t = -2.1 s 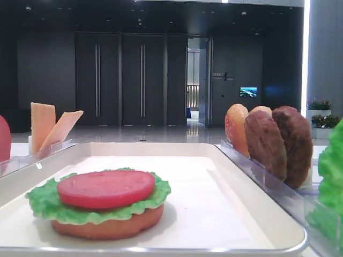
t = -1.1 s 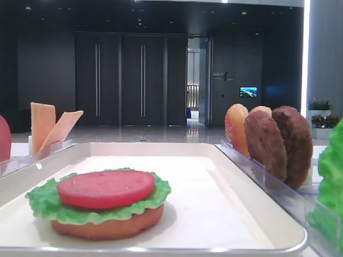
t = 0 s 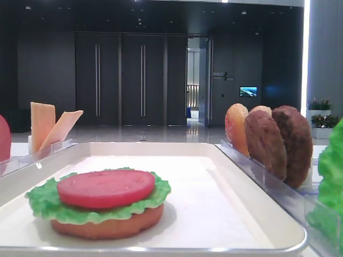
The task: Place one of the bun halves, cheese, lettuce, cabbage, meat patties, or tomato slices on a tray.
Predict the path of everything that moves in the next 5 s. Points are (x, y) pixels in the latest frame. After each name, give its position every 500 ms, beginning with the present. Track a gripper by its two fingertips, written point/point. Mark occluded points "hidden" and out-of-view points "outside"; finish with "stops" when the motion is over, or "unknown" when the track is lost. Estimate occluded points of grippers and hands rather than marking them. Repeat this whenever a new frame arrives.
brown meat patty: (266, 147) (266, 147) (266, 147) (266, 147) (266, 147) (266, 147) (266, 147) (266, 147) (267, 147) (265, 137) (247, 92)
robot's right gripper: outside (255, 37)/(314, 48) (210, 66)/(267, 76) (202, 92)/(255, 100) (206, 102)/(257, 107) (212, 103)/(262, 107) (211, 116)/(262, 118) (217, 126)/(263, 127) (228, 140)/(268, 138) (251, 138)/(262, 137) (243, 67)/(253, 68)

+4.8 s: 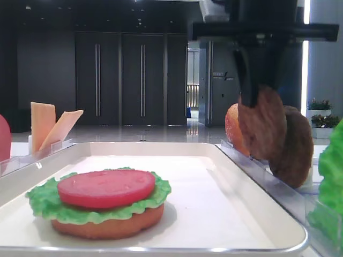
brown meat patty: (262, 123) (214, 27) (121, 36) (95, 87) (69, 139) (73, 155) (76, 157) (87, 174) (89, 178) stops
robot's right gripper: (248, 108)/(258, 107) outside/(217, 1) (120, 11)/(130, 24) (82, 70)/(93, 81) (79, 110)/(89, 120) (82, 127)/(92, 137) (84, 129)/(95, 139) (86, 60)/(141, 107) outside/(250, 18) outside outside

